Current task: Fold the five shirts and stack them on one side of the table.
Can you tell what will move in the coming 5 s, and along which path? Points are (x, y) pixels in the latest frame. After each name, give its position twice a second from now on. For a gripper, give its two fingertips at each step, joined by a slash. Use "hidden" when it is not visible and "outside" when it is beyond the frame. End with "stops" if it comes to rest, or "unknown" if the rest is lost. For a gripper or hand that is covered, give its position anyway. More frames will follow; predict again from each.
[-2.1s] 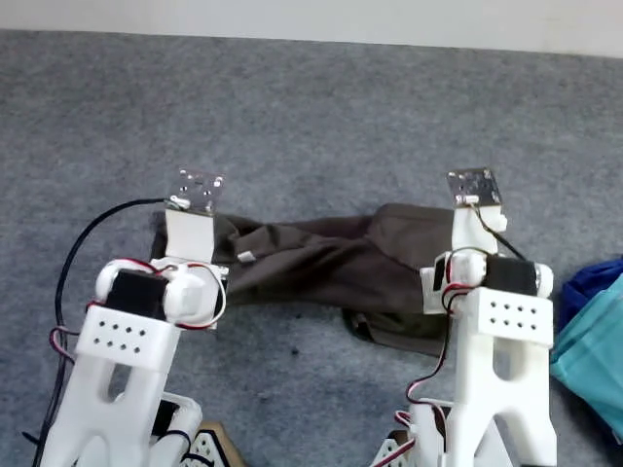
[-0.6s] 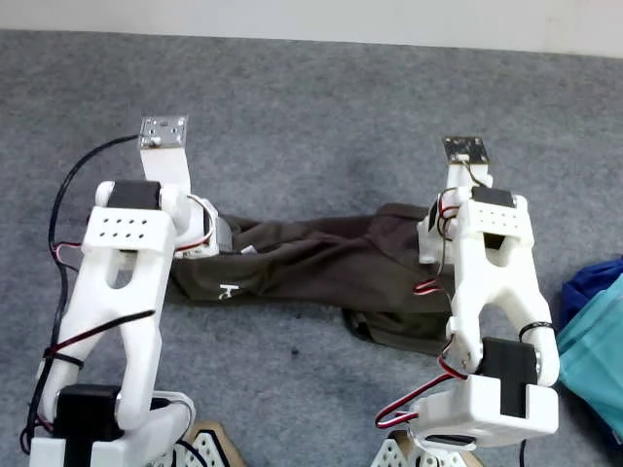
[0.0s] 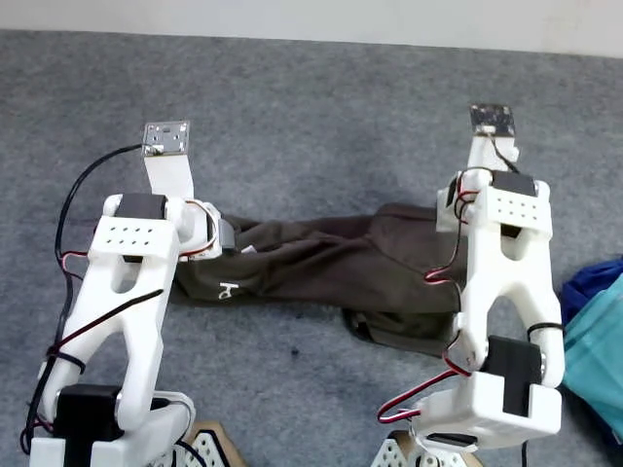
dark olive printed T-shirt: (331, 269) (331, 269) (334, 266) (340, 262) (340, 262) (341, 262) (341, 262) (340, 261) (341, 250) (347, 197) (349, 197)
left gripper: (188, 250)/(243, 248) (188, 254)/(242, 252) (201, 246)/(231, 244) (202, 235)/(216, 234) (204, 237)/(224, 235) (209, 242)/(226, 241) (215, 247)/(227, 247) (203, 236)/(212, 236) (194, 205)/(203, 205) (177, 161)/(187, 160) (161, 152)/(171, 150)
right gripper: (465, 230)/(438, 226) (458, 232)/(435, 229) (463, 221)/(454, 219) (475, 208)/(466, 206) (475, 208)/(466, 206) (473, 208)/(464, 206) (471, 208)/(463, 206) (471, 208)/(462, 206) (478, 196)/(469, 194) (511, 158)/(502, 155) (525, 165)/(515, 162)

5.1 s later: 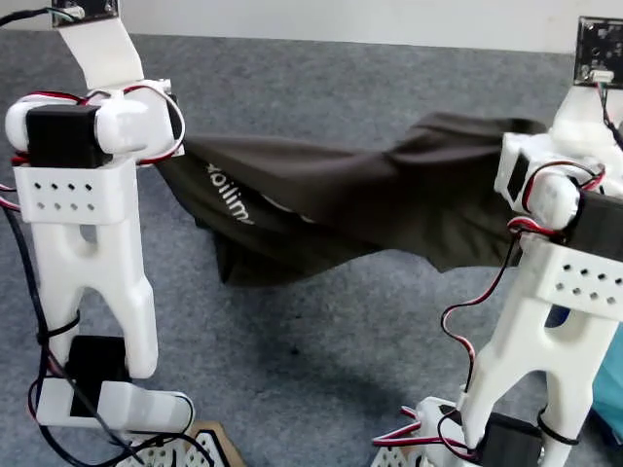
dark olive printed T-shirt: (349, 199) (341, 236) (345, 243) (348, 249) (352, 265) (354, 274) (351, 274) (351, 274) (353, 268) (356, 253) (358, 202)
left gripper: (158, 152)/(167, 150) (165, 161)/(175, 160) (196, 183)/(212, 181) (205, 193)/(225, 192) (222, 215)/(238, 216) (218, 232)/(229, 233) (206, 233)/(216, 234) (208, 234)/(217, 235) (207, 228)/(217, 229) (205, 213)/(215, 213) (173, 135)/(182, 130)
right gripper: (527, 169)/(517, 165) (494, 225)/(485, 223) (492, 229)/(482, 227) (491, 238)/(481, 236) (489, 259)/(478, 257) (506, 272)/(485, 267) (478, 270)/(450, 263) (471, 256)/(454, 251) (476, 235)/(466, 232) (497, 204)/(489, 201) (539, 154)/(531, 149)

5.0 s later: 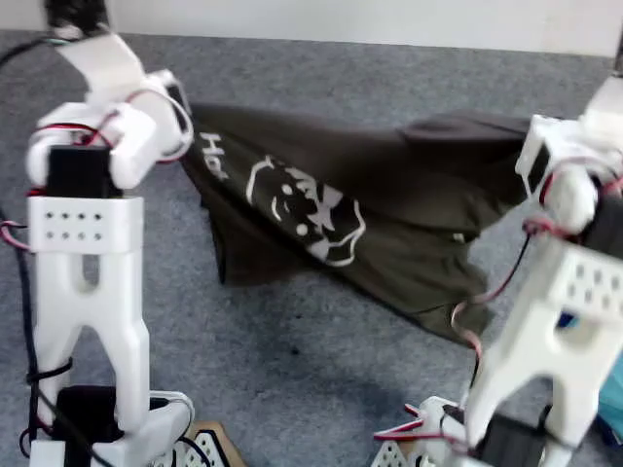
dark olive printed T-shirt: (358, 202) (331, 202) (327, 197) (321, 195) (310, 207) (306, 211) (306, 211) (306, 211) (306, 211) (306, 211) (312, 211)
left gripper: (173, 135)/(182, 130) (103, 81)/(112, 74) (122, 77)/(130, 71) (144, 78)/(153, 74) (180, 99)/(190, 97) (191, 118)/(207, 116) (185, 158)/(206, 157) (178, 233)/(199, 233) (175, 266)/(197, 266) (181, 265)/(196, 265) (185, 264)/(195, 264)
right gripper: (539, 154)/(531, 149) (597, 154)/(586, 151) (569, 114)/(558, 111) (540, 87)/(528, 84) (503, 110)/(489, 107) (490, 124)/(470, 120) (474, 167)/(448, 164) (427, 264)/(400, 265) (384, 329)/(356, 336) (359, 348)/(343, 354) (382, 340)/(373, 343)

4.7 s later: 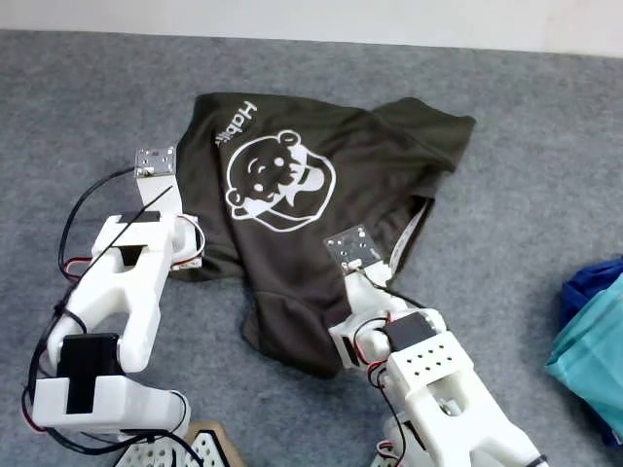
dark olive printed T-shirt: (306, 211) (317, 211) (328, 210) (331, 212) (334, 215) stops
left gripper: (185, 264)/(195, 264) (185, 264)/(195, 264) (185, 264)/(195, 264) (180, 268)/(202, 268) (175, 272)/(210, 272) (168, 275)/(214, 275) (175, 264)/(214, 264) (179, 253)/(200, 253) (183, 251)/(195, 251) (182, 257)/(191, 257) (176, 274)/(185, 274)
right gripper: (352, 350)/(344, 354) (402, 333)/(392, 336) (451, 316)/(441, 317) (456, 317)/(442, 318) (461, 318)/(444, 319) (451, 338)/(431, 340) (440, 350)/(419, 353) (437, 347)/(415, 352) (427, 348)/(413, 352) (429, 343)/(420, 345) (448, 333)/(439, 332)

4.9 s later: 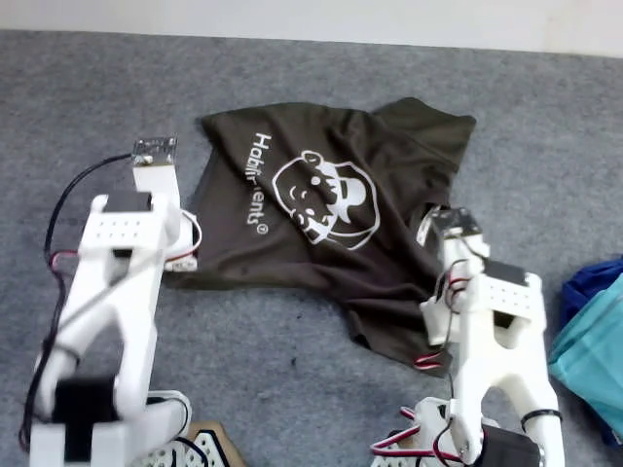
dark olive printed T-shirt: (334, 217) (333, 225) (332, 229) (331, 233) (330, 237) (330, 237) (330, 237) (330, 239) (331, 241) (331, 241) (342, 245)
left gripper: (177, 267)/(186, 267) (169, 302)/(179, 302) (163, 305)/(189, 302) (156, 308)/(198, 303) (150, 311)/(207, 304) (195, 263)/(228, 262) (207, 285)/(217, 286) (202, 303)/(211, 305) (196, 321)/(205, 323) (191, 341)/(201, 342) (191, 341)/(201, 342)
right gripper: (441, 334)/(432, 334) (474, 329)/(465, 327) (479, 323)/(466, 319) (484, 317)/(467, 312) (490, 310)/(468, 305) (442, 270)/(428, 268) (464, 294)/(456, 292) (465, 252)/(456, 250) (465, 210)/(456, 208) (446, 181)/(437, 179) (493, 189)/(484, 186)

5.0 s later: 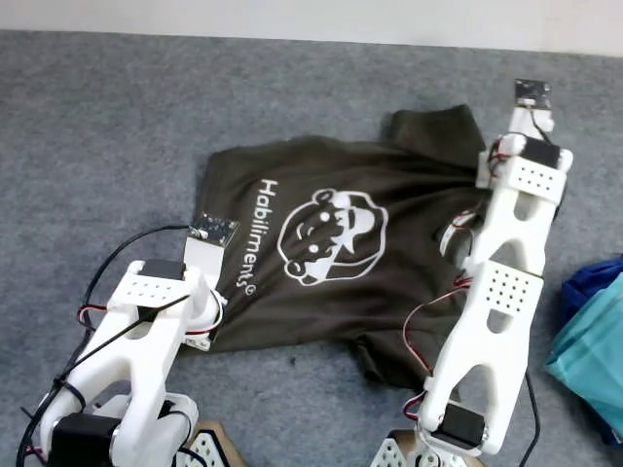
left gripper: (191, 341)/(201, 342) (175, 309)/(201, 309) (173, 226)/(224, 216) (188, 165)/(233, 149) (206, 175)/(250, 158) (215, 179)/(258, 163) (218, 174)/(248, 164) (227, 160)/(237, 158) (228, 142)/(237, 139) (211, 141)/(236, 132) (209, 150)/(239, 140)
right gripper: (493, 189)/(484, 186) (490, 181)/(475, 177) (486, 169)/(462, 164) (480, 162)/(454, 157) (474, 157)/(448, 152) (469, 153)/(442, 148) (458, 158)/(436, 155) (448, 168)/(436, 166) (452, 167)/(442, 165) stops

